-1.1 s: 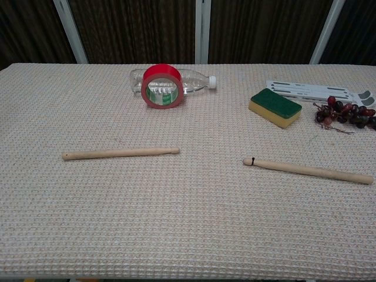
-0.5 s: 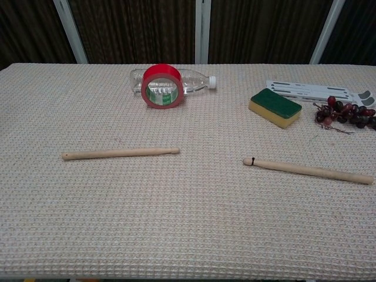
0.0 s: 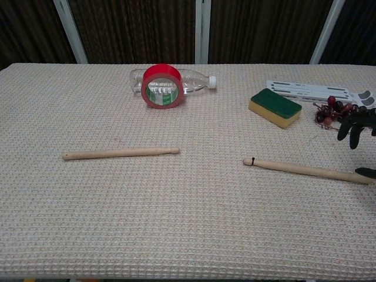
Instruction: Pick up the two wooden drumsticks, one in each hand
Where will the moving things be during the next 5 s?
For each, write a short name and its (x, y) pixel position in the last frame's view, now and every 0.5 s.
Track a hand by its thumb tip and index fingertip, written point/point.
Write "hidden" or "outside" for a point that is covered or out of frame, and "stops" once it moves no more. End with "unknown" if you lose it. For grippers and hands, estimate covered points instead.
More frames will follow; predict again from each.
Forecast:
wooden drumstick with black band: (308, 170) (308, 170) (307, 170) (307, 170) (310, 153) (318, 117) (327, 75) (329, 74) (329, 79) (330, 81) (332, 80)
left robot hand: outside outside outside outside outside outside (88, 163)/(98, 139) (89, 157)/(95, 143) (87, 159)/(93, 147) stops
right robot hand: (356, 170)/(340, 139) (343, 180)/(333, 160) (341, 181)/(334, 167) (339, 181)/(332, 169) (343, 164)/(337, 153) (356, 130)/(350, 117) (373, 91)/(366, 75) (374, 88)/(368, 75) (373, 92)/(367, 79) (372, 95)/(367, 82) (374, 95)/(369, 82)

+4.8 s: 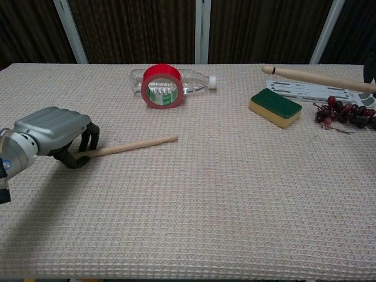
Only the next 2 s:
wooden drumstick with black band: (330, 81) (334, 79) (318, 84) (243, 72) (199, 65)
plain wooden drumstick: (120, 148) (123, 146) (135, 106) (168, 75) (187, 57)
left robot hand: (89, 158)/(93, 149) (93, 157)/(95, 148) (105, 132)/(107, 123) (132, 112)/(134, 102) (147, 99)/(151, 90)
right robot hand: (373, 95)/(368, 82) (375, 96)/(372, 82) (357, 113)/(352, 100) (286, 111)/(283, 98) (244, 109)/(241, 96)

